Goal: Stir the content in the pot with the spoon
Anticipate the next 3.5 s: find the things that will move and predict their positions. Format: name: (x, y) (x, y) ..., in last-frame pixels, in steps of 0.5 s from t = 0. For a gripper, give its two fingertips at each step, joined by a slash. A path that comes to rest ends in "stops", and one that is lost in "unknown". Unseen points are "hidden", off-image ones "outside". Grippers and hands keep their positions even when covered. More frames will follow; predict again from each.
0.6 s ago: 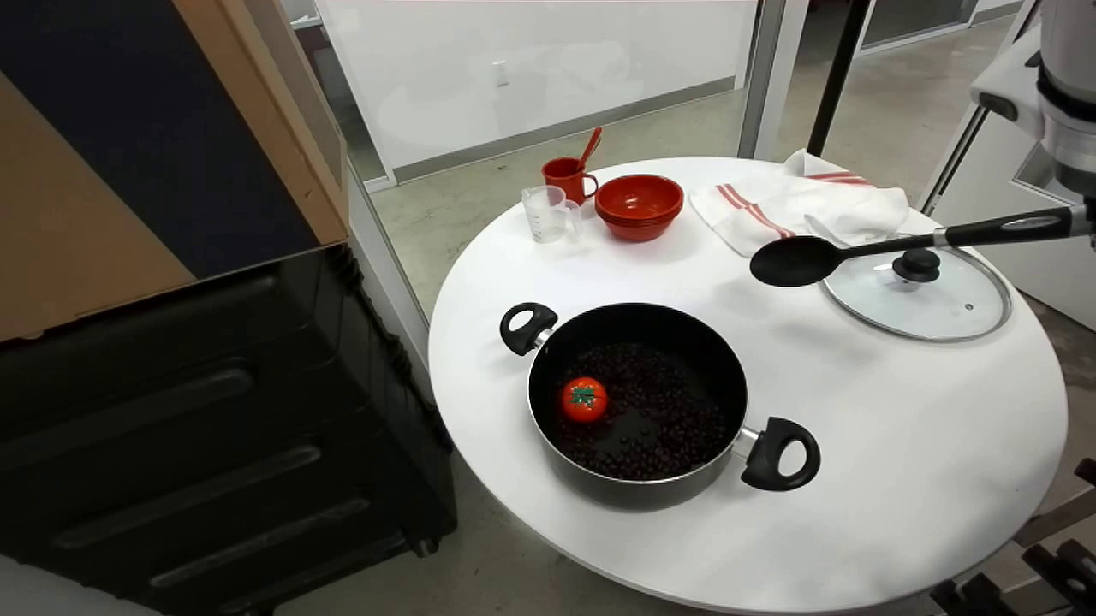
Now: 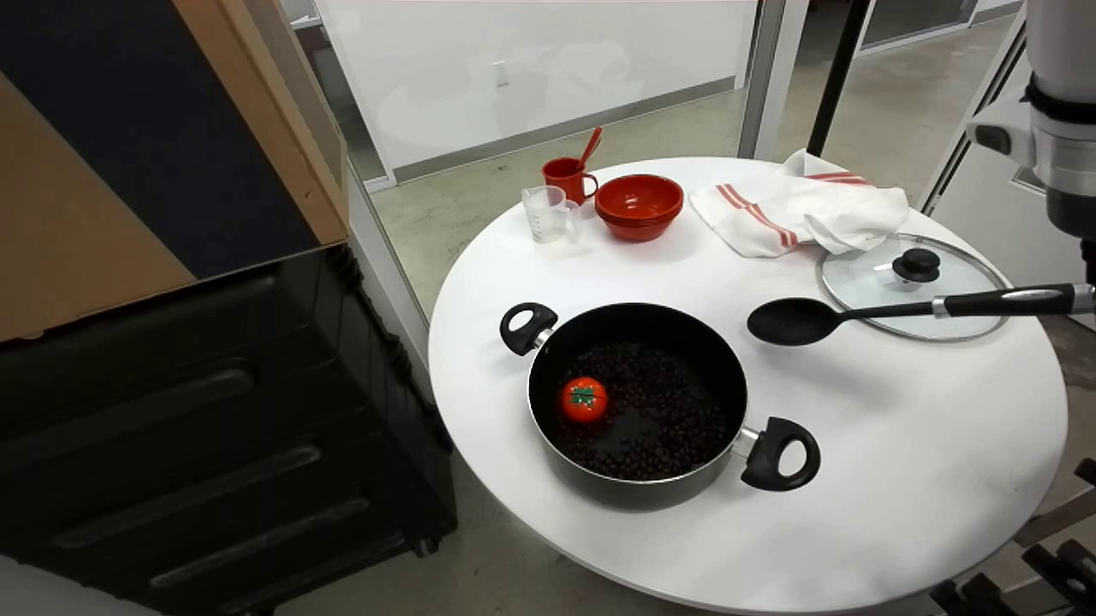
black serving spoon: (916, 311) (887, 300) (858, 289) (846, 306) (865, 325) stops
gripper: outside (1080, 319)/(1082, 342) (1003, 279)/(1002, 299) (997, 323)/(995, 342) (1027, 363)/(1020, 381) (1028, 327)/(1010, 366) (986, 303)/(969, 358) (974, 295)/(956, 350)

